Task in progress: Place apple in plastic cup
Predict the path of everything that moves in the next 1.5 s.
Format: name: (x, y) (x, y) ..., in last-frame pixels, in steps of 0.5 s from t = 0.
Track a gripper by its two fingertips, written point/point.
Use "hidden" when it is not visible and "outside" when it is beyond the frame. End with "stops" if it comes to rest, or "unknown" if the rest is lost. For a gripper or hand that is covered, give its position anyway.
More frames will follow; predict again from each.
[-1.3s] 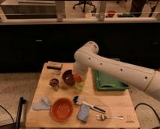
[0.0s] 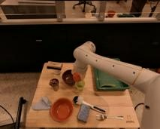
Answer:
red apple: (77, 77) (78, 79) (80, 83) (80, 83)
robot gripper: (73, 75)/(81, 79) (72, 73)/(83, 80) (71, 70)/(85, 80) (70, 70)/(86, 79)

